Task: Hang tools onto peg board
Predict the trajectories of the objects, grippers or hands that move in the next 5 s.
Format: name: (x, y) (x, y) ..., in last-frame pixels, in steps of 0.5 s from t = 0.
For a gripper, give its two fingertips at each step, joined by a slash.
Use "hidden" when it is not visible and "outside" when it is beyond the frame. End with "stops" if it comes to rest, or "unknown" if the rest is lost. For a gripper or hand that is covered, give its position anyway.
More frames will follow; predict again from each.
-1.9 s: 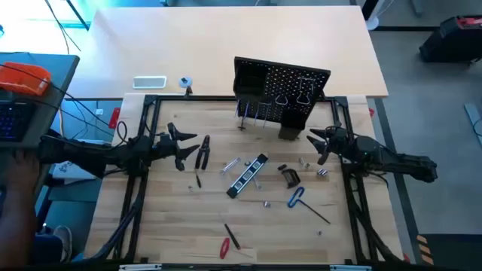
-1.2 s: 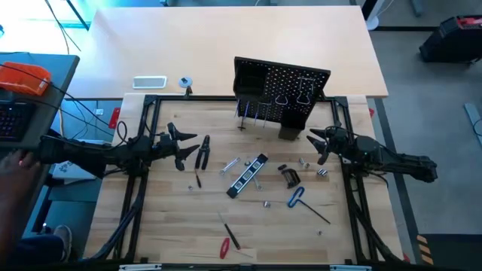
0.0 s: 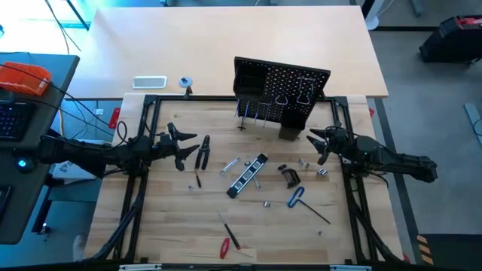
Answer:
robot's right gripper: (307, 136)/(310, 130) (307, 136)/(310, 130) (307, 136)/(310, 130) (307, 136)/(310, 130) (307, 136)/(310, 130) (306, 136)/(309, 130) (306, 137)/(309, 130) (306, 136)/(309, 130) (335, 124)/(335, 116) (350, 114)/(351, 104) (294, 131)/(295, 123)

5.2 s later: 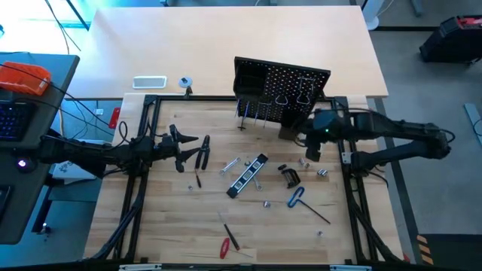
robot's left gripper: (199, 139)/(201, 148) (199, 139)/(201, 148) (199, 139)/(201, 148) (199, 138)/(201, 148) (199, 141)/(201, 151) (202, 150)/(202, 160) (210, 165)/(209, 174) (228, 173)/(228, 182) (240, 178)/(242, 187) stops
robot's right gripper: (297, 142)/(299, 134) (276, 138)/(277, 130) (296, 110)/(299, 100) (278, 121)/(279, 111) (291, 142)/(291, 133) (292, 174)/(292, 166) (270, 188)/(269, 180) (259, 181)/(258, 173) (261, 174)/(260, 165) (254, 164)/(253, 157) (255, 165)/(255, 165)

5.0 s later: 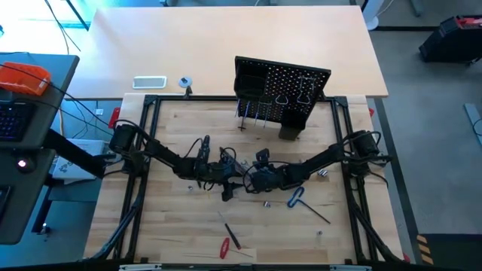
black and silver spirit level: (247, 172) (245, 172) (245, 172) (243, 172) (242, 172) (241, 175) (244, 171) (250, 163) (255, 148) (254, 136) (251, 132)
robot's left gripper: (242, 177)/(243, 185) (241, 176)/(242, 185) (241, 177)/(241, 186) (237, 165)/(237, 175) (235, 162)/(234, 174) (235, 167)/(232, 179) (242, 168)/(240, 176) (247, 160)/(245, 169) (252, 142)/(253, 151) (252, 131)/(255, 140) (248, 127)/(253, 136)
robot's right gripper: (255, 165)/(255, 165) (263, 169)/(262, 169) (252, 182)/(252, 173) (247, 178)/(250, 168) (246, 182)/(249, 173) (248, 184)/(249, 176) (254, 179)/(255, 171) (262, 170)/(265, 159) (280, 153)/(286, 141) (274, 149)/(282, 137) (262, 138)/(271, 126)

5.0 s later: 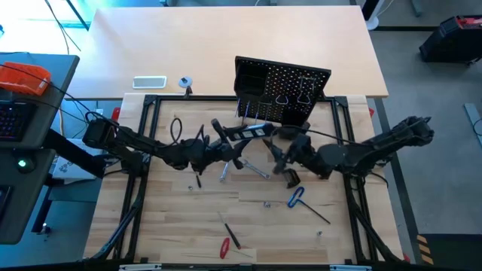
black and silver spirit level: (251, 132) (250, 132) (252, 131) (275, 127) (291, 129) (295, 127) (299, 125) (298, 126) stops
robot's left gripper: (248, 127)/(253, 136) (248, 126)/(252, 135) (248, 126)/(253, 134) (245, 128)/(253, 142) (247, 140)/(251, 155) (246, 144)/(249, 159) (245, 149)/(246, 164) (241, 151)/(242, 165) (236, 147)/(237, 161) (213, 133)/(219, 147) (193, 142)/(201, 153)
robot's right gripper: (263, 139)/(271, 127) (258, 131)/(263, 122) (256, 127)/(257, 125) (278, 125)/(280, 123) (304, 125)/(305, 123) (300, 125)/(301, 123) (293, 122)/(294, 119) (290, 123)/(291, 119) (290, 124)/(293, 115) (289, 134)/(292, 125) (281, 156)/(282, 147)

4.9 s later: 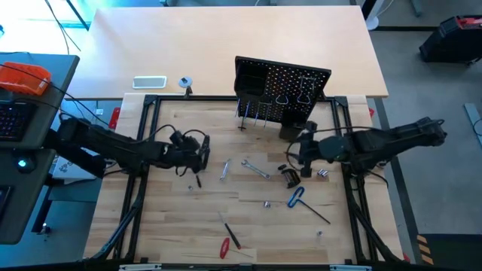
black pliers: (203, 153) (203, 153) (208, 151) (211, 153) (214, 151) (215, 144) (217, 137) (221, 131) (230, 130) (232, 132) (241, 135)
robot's left gripper: (195, 141)/(203, 152) (193, 148)/(201, 157) (196, 148)/(203, 155) (205, 152)/(206, 154) (210, 149)/(211, 151) (213, 145)/(214, 147) (212, 134)/(213, 136) (216, 127)/(218, 130) (225, 128)/(227, 130) (231, 129)/(233, 132) (248, 132)/(251, 134)
robot's right gripper: (283, 153)/(284, 144) (271, 166)/(271, 157) (267, 169)/(267, 160) (266, 172)/(266, 163) (263, 173)/(264, 164) (259, 174)/(260, 166) (263, 173)/(265, 165) (267, 175)/(269, 167) (266, 175)/(269, 167) (264, 164)/(268, 156) (261, 154)/(265, 146)

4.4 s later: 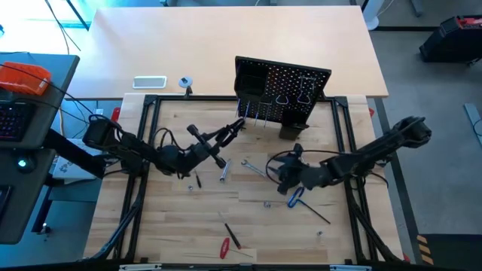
black pliers: (230, 132) (239, 134) (249, 137) (257, 139) (256, 139) (255, 141) (263, 141) (288, 128) (314, 111) (320, 103) (312, 101)
robot's left gripper: (227, 130)/(229, 132) (246, 131)/(248, 134) (252, 134)/(254, 136) (251, 134)/(253, 136) (251, 134)/(253, 137) (250, 140)/(253, 143) (249, 140)/(253, 145) stops
robot's right gripper: (267, 166)/(270, 158) (262, 155)/(266, 147) (257, 150)/(261, 142) (251, 147)/(255, 139) (249, 148)/(251, 144) (251, 147)/(251, 145) (260, 144)/(261, 143) (285, 134)/(286, 133) (313, 117)/(313, 116) (310, 119)/(310, 118) (305, 114)/(306, 113)

